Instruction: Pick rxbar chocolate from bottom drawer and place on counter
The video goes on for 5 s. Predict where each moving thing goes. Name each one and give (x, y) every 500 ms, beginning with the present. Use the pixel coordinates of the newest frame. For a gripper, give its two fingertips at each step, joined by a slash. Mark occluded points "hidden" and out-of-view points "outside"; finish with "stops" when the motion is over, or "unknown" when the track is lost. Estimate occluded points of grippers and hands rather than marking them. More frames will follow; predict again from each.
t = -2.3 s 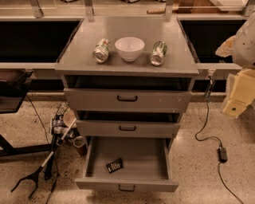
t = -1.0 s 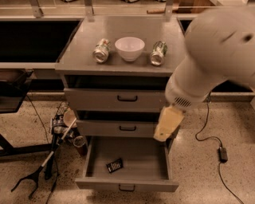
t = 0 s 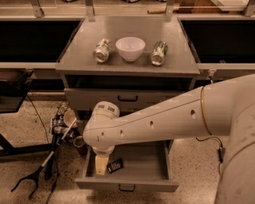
robot gripper with yellow fingers: (100, 174)/(105, 146) (100, 173)/(108, 147) (100, 171)/(118, 151) (100, 174)/(126, 153) (100, 173)/(129, 155) (99, 172)/(129, 156) (99, 169)/(130, 155) (98, 162)/(129, 154) (96, 160)/(127, 154) (95, 162)/(126, 155) (97, 163)/(127, 158)

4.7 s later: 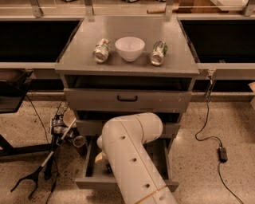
robot gripper with yellow fingers: (96, 162)/(126, 156) (98, 164)/(127, 159) (99, 167)/(128, 161) (100, 169)/(127, 162) (101, 169)/(126, 163) (102, 168)/(123, 162) (103, 166)/(119, 161) (96, 163)/(112, 158) (97, 161)/(114, 157) (104, 160)/(120, 155) (114, 158)/(131, 153)

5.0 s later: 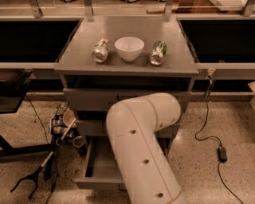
black rxbar chocolate bar: hidden (134, 150) (146, 142) (160, 128) (167, 122) (172, 119) (179, 112) (186, 94) (191, 73) (177, 45) (173, 35)
robot gripper with yellow fingers: (114, 158)/(131, 153) (126, 152)/(143, 147) (136, 144)/(155, 139) (149, 130)/(171, 127) (156, 124)/(179, 122) (160, 121)/(183, 119) (167, 113)/(192, 111) (173, 94)/(200, 95) (177, 72)/(205, 76) (162, 43)/(190, 51) (158, 34)/(185, 43)

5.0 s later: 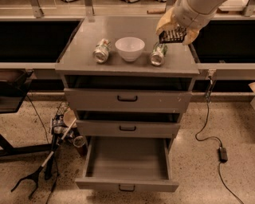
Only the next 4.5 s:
black rxbar chocolate bar: (173, 35) (170, 33) (159, 25) (149, 24) (139, 23) (132, 23) (129, 25) (131, 25) (135, 33) (138, 41)
robot gripper with yellow fingers: (158, 34)/(185, 43) (155, 30)/(183, 41) (146, 20)/(171, 33) (138, 18)/(160, 33) (130, 16)/(149, 32) (124, 16)/(141, 31) (122, 17)/(139, 33) (124, 17)/(141, 33) (122, 12)/(145, 31) (120, 6)/(150, 30)

